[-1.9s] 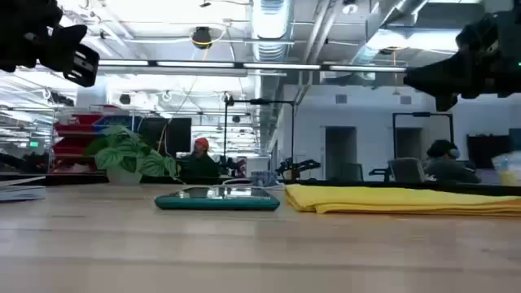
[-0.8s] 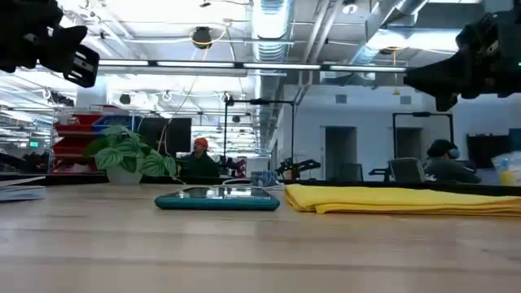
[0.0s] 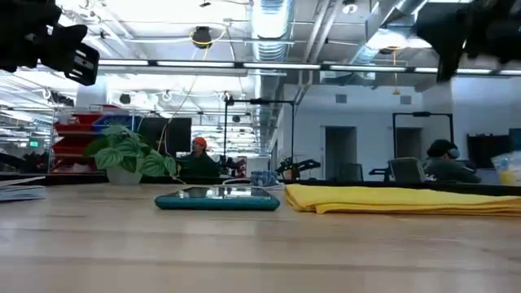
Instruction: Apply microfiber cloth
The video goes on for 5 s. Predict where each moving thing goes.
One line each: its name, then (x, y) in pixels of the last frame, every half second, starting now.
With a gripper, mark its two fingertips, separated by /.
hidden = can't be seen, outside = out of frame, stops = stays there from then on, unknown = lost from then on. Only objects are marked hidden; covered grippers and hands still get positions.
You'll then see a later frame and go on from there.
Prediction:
left gripper: (91, 83)/(97, 55) (91, 82)/(97, 55) (91, 82)/(97, 55) (89, 93)/(98, 68) (88, 106)/(100, 83) (86, 121)/(101, 100) (87, 131)/(102, 113) (89, 132)/(103, 116) (91, 132)/(105, 118) (93, 130)/(106, 118) (95, 129)/(108, 118)
right gripper: (414, 31)/(420, 18) outside outside outside (296, 121)/(288, 92) (271, 176)/(256, 155) (293, 153)/(280, 133) outside outside outside outside

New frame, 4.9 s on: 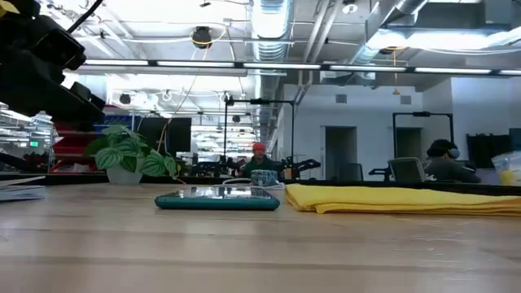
left gripper: (94, 129)/(107, 117) (96, 129)/(108, 119) (101, 128)/(111, 120) (107, 128)/(112, 122) (110, 128)/(113, 124) (110, 128)/(113, 124) (121, 117)/(123, 112) (132, 116)/(133, 110) (142, 154)/(144, 149) (153, 192)/(156, 187) (172, 196)/(178, 191)
right gripper: outside outside outside outside outside outside outside (303, 125)/(286, 107) (298, 153)/(277, 136) (292, 182)/(269, 164) (272, 190)/(247, 168)

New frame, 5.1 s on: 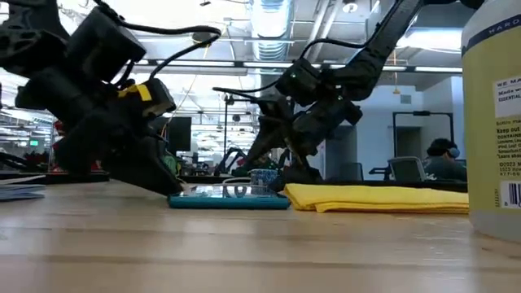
smartphone in teal case: (229, 197) (234, 186) (217, 184) (217, 166) (295, 130) (320, 120) (346, 110) (348, 114) (353, 120) (345, 126) (311, 125)
yellow microfiber cloth: (409, 199) (409, 199) (409, 199) (409, 199) (409, 199) (409, 199) (409, 199) (409, 199) (407, 199) (388, 199) (346, 196)
left gripper: (177, 195)/(182, 190) (186, 195)/(191, 189) (168, 192)/(173, 186) (185, 171)/(187, 163) (193, 130)/(195, 125) (267, 114)/(259, 118) (340, 98)/(322, 111) (340, 111)/(330, 116) (345, 126)/(339, 124) (339, 135)/(333, 132) (306, 136)/(300, 132)
right gripper: (268, 190)/(242, 168) (255, 179)/(225, 155) (248, 168)/(225, 153) (232, 138)/(223, 129) (293, 88)/(286, 83) (321, 77)/(314, 72) (348, 67)/(342, 62) (364, 64)/(353, 53) (377, 49)/(366, 33) (383, 28)/(376, 10) outside

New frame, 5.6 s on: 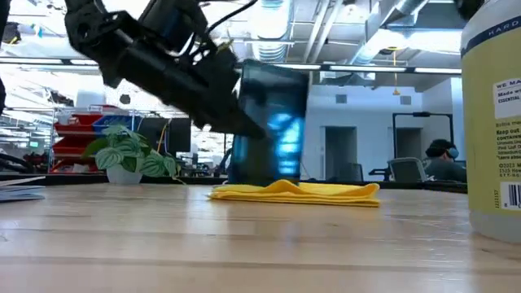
smartphone in teal case: (269, 125) (277, 125) (284, 126) (291, 127) (291, 127) (291, 127) (291, 127) (290, 127) (286, 128) (273, 129) (266, 130)
yellow microfiber cloth: (295, 194) (297, 194) (299, 194) (301, 195) (301, 195) (301, 195) (301, 195) (301, 194) (298, 194) (288, 192) (282, 191)
Meyer's spray bottle: (510, 112) (510, 112) (510, 112) (510, 112) (510, 112) (509, 112) (508, 112) (507, 112) (507, 112) (513, 99) (436, 72)
left gripper: (265, 136)/(260, 133) (272, 136)/(266, 133) (278, 136)/(272, 133) (284, 137)/(278, 133) (285, 137)/(279, 134) (285, 138)/(279, 134) (285, 138)/(279, 134) (284, 138)/(279, 134) (281, 138)/(276, 135) (270, 140)/(265, 137) (264, 141)/(258, 138)

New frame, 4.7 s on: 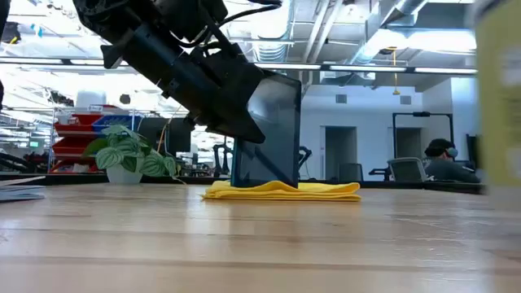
Meyer's spray bottle: (516, 90) (431, 78) (435, 96) (452, 107) stops
right gripper: outside outside outside outside outside outside outside outside (484, 33)/(466, 13) (454, 31)/(395, 35) (448, 15)/(373, 19)

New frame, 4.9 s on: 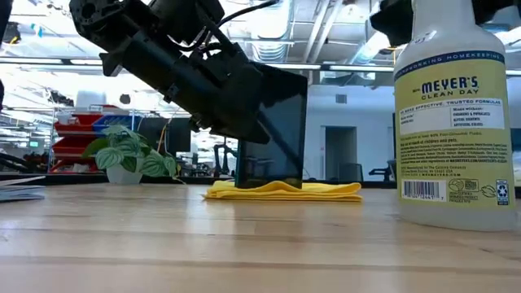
smartphone in teal case: (272, 128) (274, 126) (275, 125) (279, 118) (288, 90) (295, 69) (298, 58) (302, 47) (302, 43) (299, 48) (281, 74)
Meyer's spray bottle: (452, 107) (451, 107) (450, 107) (449, 107) (449, 107) (448, 107) (444, 107) (441, 106) (426, 105) (435, 103) (450, 103)
left gripper: (269, 142)/(263, 138) (270, 138)/(265, 135) (272, 135)/(266, 131) (275, 126)/(270, 123) (284, 97)/(278, 95) (290, 73)/(284, 73) (292, 58)/(287, 59) (295, 43)/(289, 45) (296, 38)/(290, 40) (293, 43)/(287, 45) (277, 72)/(271, 72)
right gripper: (448, 16)/(371, 20) (451, 11)/(379, 15) (454, 6)/(387, 10) (456, 2)/(394, 7) (457, 3)/(393, 9) (456, 4)/(393, 10) (453, 5)/(393, 11) (451, 6)/(394, 12) (443, 8)/(390, 12) (449, 7)/(396, 14) (464, 8)/(410, 15)

